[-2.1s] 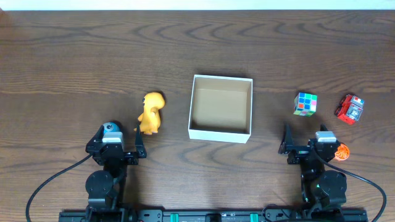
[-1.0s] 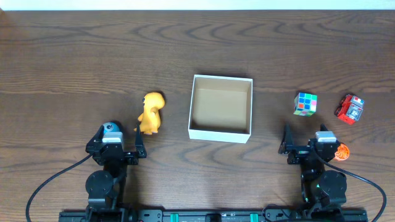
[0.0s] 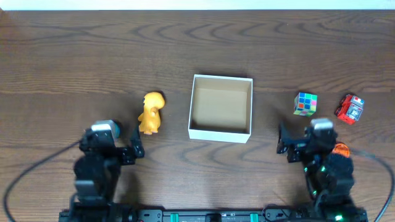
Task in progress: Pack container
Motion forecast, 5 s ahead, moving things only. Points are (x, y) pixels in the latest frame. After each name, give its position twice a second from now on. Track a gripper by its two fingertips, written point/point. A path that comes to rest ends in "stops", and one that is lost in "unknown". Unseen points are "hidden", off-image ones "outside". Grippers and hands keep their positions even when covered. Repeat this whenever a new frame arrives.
multicolored puzzle cube: (305, 104) hidden (305, 104) hidden hidden (305, 104) (305, 104) (303, 105) (302, 105) (296, 101) (271, 76)
robot's left gripper: (102, 128)/(136, 126) (101, 132)/(135, 129) (116, 134)/(124, 133) (117, 134)/(123, 134) (115, 135)/(126, 133) (107, 136)/(133, 133) stops
robot's right gripper: (280, 125)/(313, 122) (279, 103)/(304, 101) (276, 102)/(276, 102) (251, 96)/(251, 96) (247, 94)/(249, 94) (271, 68)/(301, 70) (302, 81)/(332, 92) (292, 95)/(320, 104) (292, 100)/(311, 106) (294, 101)/(309, 106) (271, 66)/(290, 68)

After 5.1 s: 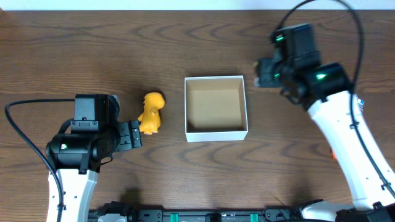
multicolored puzzle cube: (265, 72) (225, 94) (229, 95) (229, 97) (227, 99) (228, 99) (233, 99) (237, 99) (239, 99) stops
robot's right gripper: (256, 69)/(276, 68) (216, 90)/(233, 89) (223, 90)/(239, 90) (220, 92)/(242, 93) (210, 88)/(224, 86) (202, 90)/(208, 89) (206, 99)/(213, 98) (219, 96)/(227, 96) (220, 96)/(229, 96) (215, 94)/(233, 94) (263, 57)/(288, 63)

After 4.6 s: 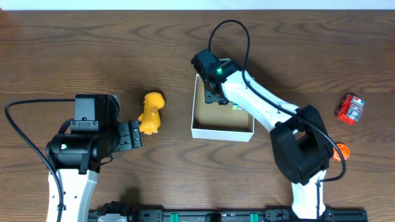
red toy truck: (350, 109) (350, 109) (350, 109) (350, 109) (350, 109) (350, 110) (350, 112) (348, 110) (347, 112) (299, 98) (250, 84)
robot's right gripper: (215, 95)/(233, 94) (294, 52)/(323, 65) (362, 78)/(389, 102) (347, 95)/(372, 114) (340, 98)/(365, 115) (339, 97)/(364, 114) (334, 101)/(358, 117) (338, 104)/(354, 114) (337, 105)/(353, 115) (331, 78)/(350, 87) (239, 66)/(260, 67)

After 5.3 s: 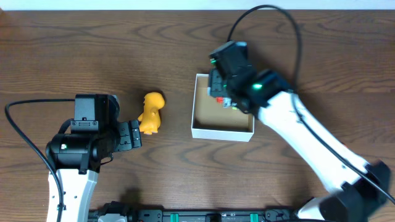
red toy truck: (226, 93) (216, 100) (215, 102) (213, 102) (213, 101) (213, 101) (213, 101) (213, 101) (214, 101) (216, 102) (217, 102)
robot's right gripper: (212, 79)/(233, 81) (205, 89)/(223, 94) (209, 92)/(226, 98) (205, 92)/(228, 99) (206, 93)/(229, 99) (206, 88)/(209, 87) (199, 97)/(202, 97) (198, 104)/(201, 104) (200, 100)/(203, 100) (204, 97)/(207, 97) (205, 104)/(208, 104)

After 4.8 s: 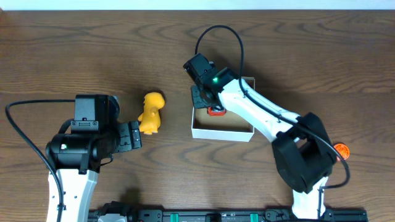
red toy truck: (216, 102) (220, 103) (222, 101) (226, 100) (225, 98) (222, 97) (220, 98) stops
robot's right gripper: (204, 99)/(207, 99) (204, 102)/(207, 102) (207, 90)/(211, 90) (208, 87)/(217, 86) (199, 86)/(216, 84) (194, 89)/(211, 84) (202, 90)/(203, 90) (202, 90)/(202, 90) (233, 75)/(233, 75) (270, 106)/(270, 106) (254, 112)/(254, 112)

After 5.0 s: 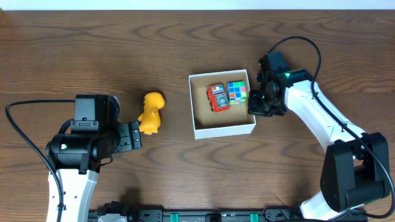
round orange slice toy: hidden hidden (340, 152) (340, 152) (340, 152) (340, 151) (339, 151) (338, 150) (331, 148) hidden hidden
robot's right gripper: (254, 112)/(254, 112) (250, 112)/(252, 112) (313, 101)/(339, 122) (345, 123)/(361, 151) (332, 133)/(347, 160) (327, 137)/(342, 162) (331, 141)/(343, 161) (333, 145)/(341, 158) (324, 141)/(333, 153) (265, 90)/(280, 95) (205, 86)/(221, 83)

